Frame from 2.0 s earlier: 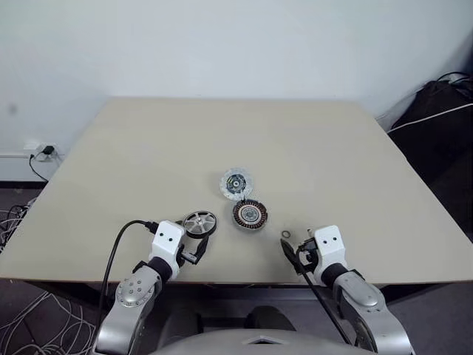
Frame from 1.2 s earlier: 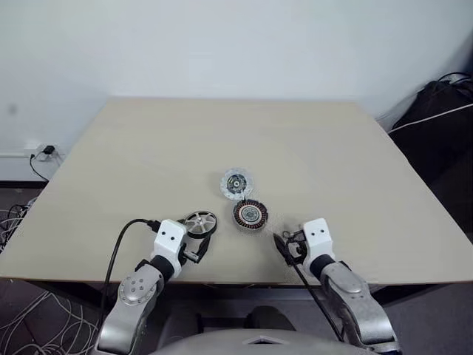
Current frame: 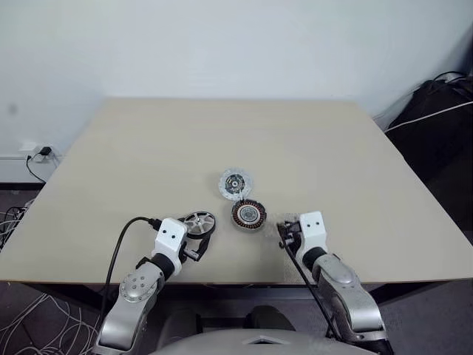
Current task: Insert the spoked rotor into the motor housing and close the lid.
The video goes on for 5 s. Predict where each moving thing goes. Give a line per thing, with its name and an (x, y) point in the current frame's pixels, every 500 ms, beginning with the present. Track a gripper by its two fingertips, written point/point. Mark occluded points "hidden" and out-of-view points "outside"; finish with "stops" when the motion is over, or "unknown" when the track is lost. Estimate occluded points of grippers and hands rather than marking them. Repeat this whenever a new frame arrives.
small black ring: (283, 229) (250, 208) (248, 213) hidden hidden hidden hidden (249, 213) stops
left gripper: (182, 219)/(210, 234) (182, 217)/(209, 234) (181, 217)/(209, 234) (181, 217)/(209, 233) (181, 217)/(209, 232) (182, 217)/(210, 231) (182, 217)/(210, 231) (182, 217)/(210, 231) (149, 220)/(184, 218) (180, 217)/(196, 221) (201, 216)/(203, 223)
right gripper: (279, 226)/(287, 225) (246, 205)/(253, 205) (245, 211)/(252, 210) (243, 208)/(250, 207) (241, 202)/(247, 201) (240, 207)/(246, 205) (242, 208)/(248, 206) (247, 195)/(253, 194) (259, 200)/(265, 199) (261, 220)/(266, 218) (263, 234)/(268, 233)

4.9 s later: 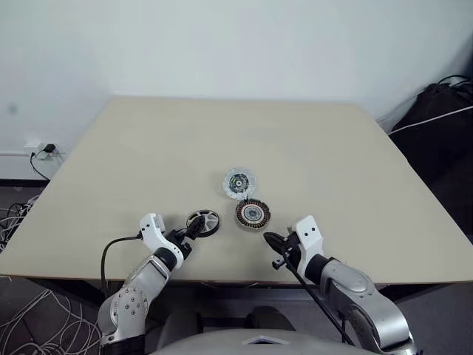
spoked rotor: (203, 223) (206, 224) (211, 210) (236, 202) (249, 205) (252, 206) (251, 208) (251, 205) (245, 202) (244, 201) (253, 195)
left gripper: (201, 216)/(202, 223) (202, 218)/(203, 223) (202, 206)/(204, 212) (226, 197)/(228, 202) (242, 193)/(244, 198) (248, 191)/(250, 197) (250, 194)/(252, 199) (247, 196)/(249, 201) (247, 190)/(249, 195) (249, 190)/(252, 195) (262, 185)/(263, 190)

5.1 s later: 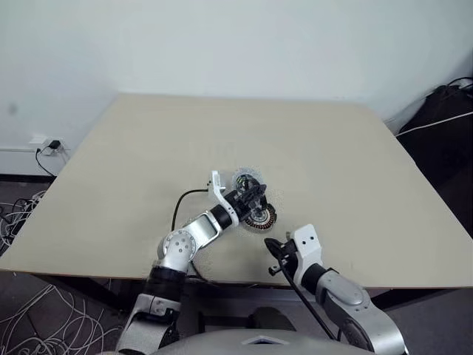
spoked rotor: (256, 194) (279, 188) (271, 196) (263, 200) (265, 204) (266, 207) (276, 206) (274, 201) (268, 199) (252, 197) (239, 201)
round lid with circuit board: (245, 183) (245, 183) (245, 183) (245, 183) (244, 184) (243, 184) (243, 184) (243, 184) (242, 184) (239, 186) (234, 191)
left gripper: (265, 184)/(266, 189) (290, 178)/(291, 182) (283, 186)/(283, 190) (275, 191)/(276, 195) (278, 195)/(278, 199) (280, 198)/(280, 202) (287, 197)/(288, 201) (286, 192)/(287, 196) (281, 194)/(282, 197) (264, 192)/(265, 196) (248, 200)/(250, 204)

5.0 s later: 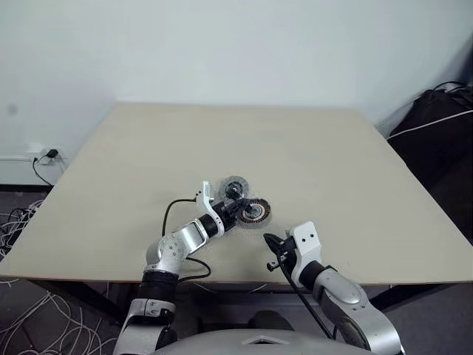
spoked rotor: (239, 201) (235, 204) (231, 208) stops
round lid with circuit board: (234, 191) (237, 190) (241, 189) stops
left gripper: (248, 200)/(250, 204) (244, 206)/(245, 210) (239, 213)/(241, 217) (230, 215)/(232, 219) (216, 215)/(218, 220) (203, 215)/(204, 220) (199, 216)/(200, 221) (201, 216)/(201, 221) (202, 216)/(203, 221) stops
right gripper: (263, 235)/(267, 234) (263, 234)/(267, 233) (263, 234)/(266, 233) (259, 230)/(262, 229) (250, 219)/(254, 220) (241, 208)/(245, 211) (242, 201)/(244, 208) (239, 198)/(243, 209) (237, 195)/(242, 209) (235, 197)/(240, 209) (235, 199)/(239, 209)

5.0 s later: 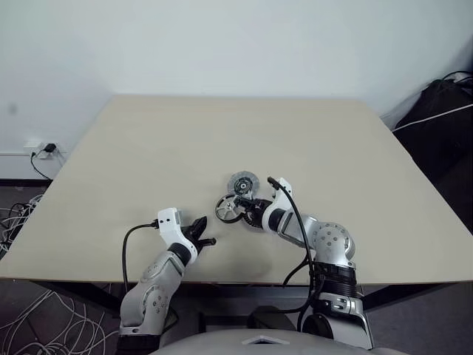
spoked rotor: (230, 209) (229, 209) (227, 207) (222, 202) (246, 206) (252, 209) (254, 208) (256, 207) (256, 207) (257, 209) (257, 213)
left gripper: (205, 216)/(206, 221) (206, 216)/(207, 221) (208, 216)/(208, 221) (208, 217)/(209, 221) (211, 217)/(211, 222) (222, 220)/(223, 224) (225, 219)/(226, 223) (227, 219)/(228, 222) (229, 218)/(229, 221) stops
right gripper: (235, 199)/(239, 209) (233, 200)/(236, 207) (236, 205)/(238, 209) (234, 200)/(236, 205) (260, 208)/(259, 212) (266, 212)/(264, 215) (268, 211)/(266, 215) (270, 211)/(268, 215) (269, 210)/(267, 214) (269, 206)/(269, 215) (269, 200)/(275, 217)

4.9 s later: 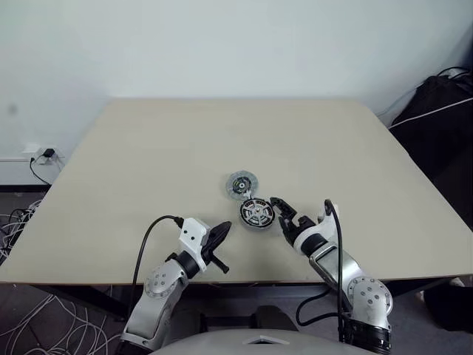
spoked rotor: (257, 213) (256, 213) (258, 214) (259, 214) (261, 214) (262, 214) (265, 214) (265, 214) (265, 219) (261, 227) (261, 222)
motor housing with copper coils: (257, 214) (256, 214) (259, 216) (259, 216) (261, 216) (262, 216) (265, 216) (265, 216) (265, 221) (260, 229) (261, 224)
round lid with circuit board: (242, 185) (242, 185) (245, 186) (246, 186) (246, 186) (248, 186) (251, 186) (251, 185) (256, 189) (266, 198) (278, 201)
right gripper: (271, 198)/(279, 218) (258, 205)/(258, 212) (252, 202)/(255, 209) (251, 206)/(254, 212) (253, 211)/(258, 216) (259, 216)/(264, 217) (260, 221)/(267, 215) (256, 223)/(268, 208) (254, 225)/(272, 212) (248, 226)/(271, 226) (246, 217)/(269, 226)

